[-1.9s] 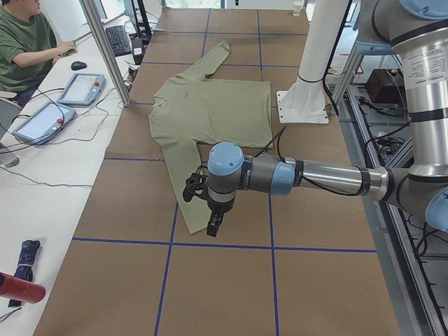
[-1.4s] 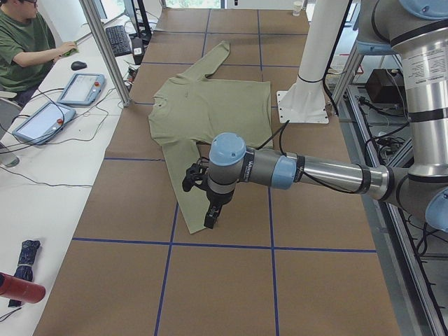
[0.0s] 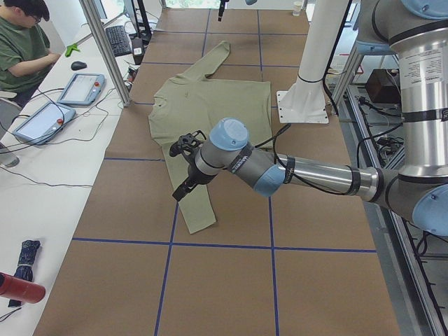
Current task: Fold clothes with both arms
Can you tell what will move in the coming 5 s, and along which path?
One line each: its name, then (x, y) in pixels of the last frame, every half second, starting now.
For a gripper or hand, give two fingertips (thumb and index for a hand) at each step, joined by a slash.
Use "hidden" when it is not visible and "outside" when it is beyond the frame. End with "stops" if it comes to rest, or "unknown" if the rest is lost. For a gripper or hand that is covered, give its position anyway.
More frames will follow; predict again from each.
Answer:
hand on the left: (57, 55)/(60, 57) (56, 54)/(60, 56) (56, 54)/(60, 56) (54, 54)/(58, 57) (52, 54)/(56, 57) (49, 54)/(53, 58) (45, 56)/(49, 60) (39, 75)/(42, 79) (31, 89)/(34, 94) (25, 96)/(27, 102) (22, 102)/(24, 108)
hand on the right: (50, 51)/(53, 54) (49, 51)/(53, 54) (49, 50)/(53, 53) (49, 47)/(52, 48) (48, 43)/(50, 42) (46, 40)/(49, 37) (43, 41)/(47, 38) (49, 57)/(50, 60) (51, 66)/(50, 71) stops
robot's right gripper: (220, 22)/(221, 16) (221, 34)/(224, 30) (222, 40)/(226, 36) (223, 45)/(226, 40) (223, 45)/(225, 42) (224, 43)/(224, 42) (221, 41)/(222, 41) (206, 43)/(206, 42) (187, 38)/(187, 38) (174, 57)/(174, 56) (182, 88)/(182, 87)

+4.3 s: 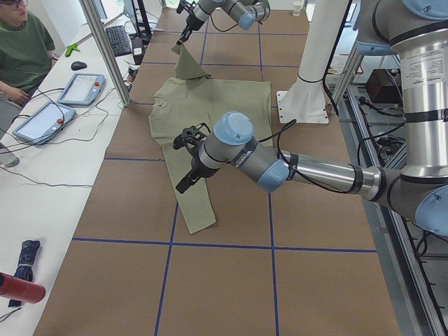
hand on the left: (26, 94)/(29, 99) (23, 100)/(25, 106) (20, 105)/(21, 112) (18, 111)/(18, 118) stops
robot's left gripper: (181, 190)/(199, 174) (181, 192)/(199, 176) (181, 193)/(199, 176) (181, 192)/(199, 176) (180, 191)/(197, 174) (175, 184)/(192, 167) (184, 193)/(199, 177) (193, 207)/(208, 193) (199, 223)/(214, 210) (207, 223)/(221, 210) (209, 226)/(221, 215)
robot's right gripper: (178, 45)/(178, 45) (177, 78)/(177, 77) (186, 97)/(187, 96) (187, 100)/(188, 99) (184, 103)/(189, 91) (173, 89)/(180, 77) (177, 54)/(180, 44) (194, 22)/(193, 14) (200, 16)/(199, 9) stops

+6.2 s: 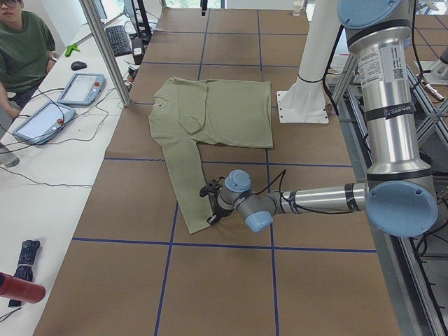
olive long-sleeve shirt: (204, 124) (204, 124) (204, 123) (205, 121) (206, 119) (209, 116) (211, 113) stops
robot's left gripper: (212, 224)/(217, 220) (214, 222)/(215, 222) (211, 210)/(211, 210) (193, 178)/(193, 178) (174, 123)/(174, 123) (184, 86)/(184, 86) (201, 75)/(201, 75) (209, 75)/(209, 74) (210, 76)/(214, 67) (198, 85)/(205, 74) (183, 96)/(194, 85)
robot's right gripper: (203, 16)/(202, 8) (204, 16)/(202, 8) (205, 17)/(204, 9) (208, 12)/(205, 4) (211, 7)/outside (212, 6)/outside (213, 6)/outside (213, 6)/outside (212, 6)/outside (204, 14)/(200, 6) (198, 35)/(196, 27)

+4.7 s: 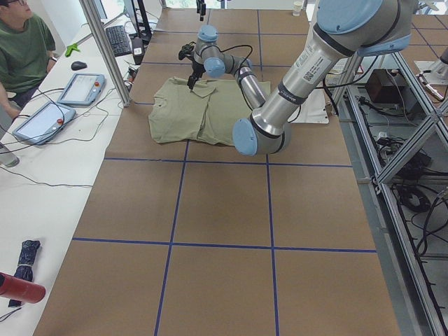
hand on the left: (18, 111)/(18, 118) (18, 111)/(18, 118) (18, 111)/(18, 118) (18, 111)/(18, 118) (20, 108)/(19, 115) (22, 105)/(21, 112) (38, 86)/(40, 90) (45, 77)/(49, 79) stops
hand on the right: (49, 67)/(49, 72) (49, 67)/(49, 72) (49, 67)/(49, 72) (49, 67)/(49, 72) (50, 67)/(50, 72) (50, 67)/(50, 71) (52, 59)/(57, 61) (52, 55)/(59, 56) (49, 56)/(57, 56) stops
robot's left gripper: (191, 89)/(199, 78) (180, 103)/(193, 93) (181, 117)/(194, 107) (181, 119)/(194, 108) (181, 119)/(194, 108) (181, 119)/(194, 108) (181, 118)/(195, 108) (181, 117)/(194, 107) (181, 117)/(194, 106) (182, 117)/(194, 106) (186, 118)/(196, 105)
robot's right gripper: (201, 22)/(199, 14) (196, 45)/(195, 37) (195, 71)/(196, 62) (199, 90)/(200, 82) (201, 97)/(202, 90) (202, 98)/(202, 92) (202, 96)/(202, 94) (199, 90)/(199, 89) (196, 79)/(196, 79) (195, 81)/(195, 78) (199, 82)/(198, 72)

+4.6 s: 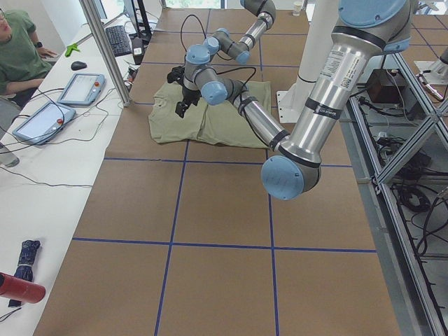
robot's left gripper: (182, 117)/(195, 106) (188, 118)/(198, 105) (212, 123)/(217, 109) (245, 128)/(244, 113) (264, 143)/(261, 130) (267, 150)/(264, 137) (268, 148)/(265, 136) (270, 149)/(267, 137) (269, 146)/(267, 140) (268, 142)/(267, 141) (268, 136)/(268, 136)
robot's right gripper: (195, 83)/(194, 77) (201, 79)/(201, 70) (224, 70)/(226, 63) (249, 69)/(253, 65) (260, 70)/(264, 69) stops

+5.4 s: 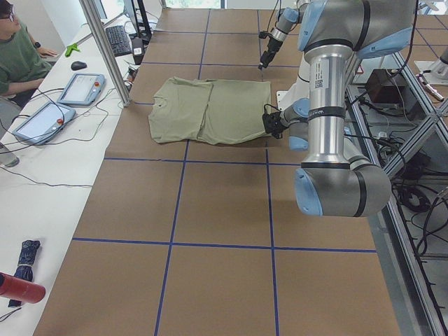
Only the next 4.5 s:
olive long-sleeve shirt: (211, 111) (210, 111) (210, 111) (210, 111) (210, 111) (211, 109) (213, 107) (215, 105) (209, 107) (202, 109)
hand on the left: (45, 78)/(48, 80) (34, 82)/(36, 86) (27, 85)/(29, 90) outside outside outside outside outside outside outside
hand on the right: (46, 55)/(56, 56) (43, 54)/(51, 53) (40, 53)/(47, 53) (39, 55)/(46, 56) stops
robot's left gripper: (268, 131)/(268, 130) (269, 126)/(269, 125) (269, 126)/(269, 125) (269, 126)/(269, 125) (269, 126)/(269, 125) (269, 126)/(269, 125) (270, 123)/(270, 122) (279, 103)/(279, 102) (270, 85)/(270, 85) (239, 88)/(239, 87)
robot's right gripper: (259, 69)/(264, 68) (261, 78)/(266, 76) (262, 82)/(267, 79) (263, 83)/(268, 80) (264, 84)/(269, 81) (265, 84)/(268, 82) (265, 79)/(265, 78) (266, 58)/(266, 58) (255, 47)/(255, 47) (229, 48)/(229, 48)

